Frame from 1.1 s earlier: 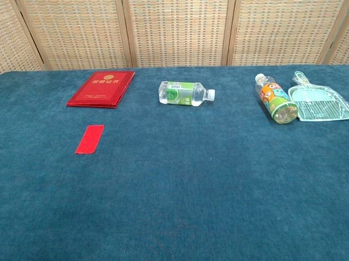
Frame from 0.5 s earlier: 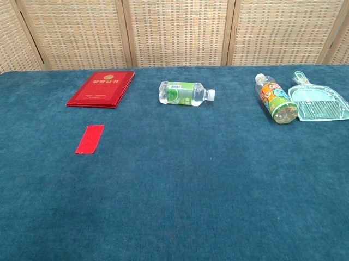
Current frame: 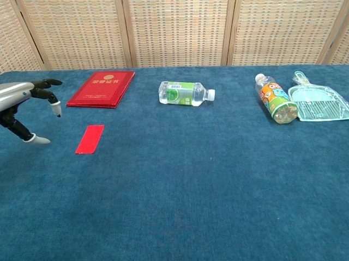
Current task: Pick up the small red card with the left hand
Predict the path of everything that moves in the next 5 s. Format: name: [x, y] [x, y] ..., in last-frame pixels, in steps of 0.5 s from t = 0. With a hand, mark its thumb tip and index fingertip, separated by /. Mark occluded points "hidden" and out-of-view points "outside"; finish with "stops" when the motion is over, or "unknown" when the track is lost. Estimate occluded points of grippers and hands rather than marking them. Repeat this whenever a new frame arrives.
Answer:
small red card: [90, 139] [90, 139] [90, 139] [90, 139] [90, 138] [90, 138] [90, 139] [90, 139] [90, 138] [92, 136] [96, 122]
left robot hand: [50, 142]/[59, 116] [77, 148]/[82, 127] [86, 152]/[89, 133] [86, 154]/[89, 135] [87, 144]/[90, 131] [85, 141]/[88, 131] [83, 147]/[86, 136] [83, 154]/[86, 142] [84, 151]/[86, 144] [85, 142]/[87, 141] [91, 118]/[93, 115]

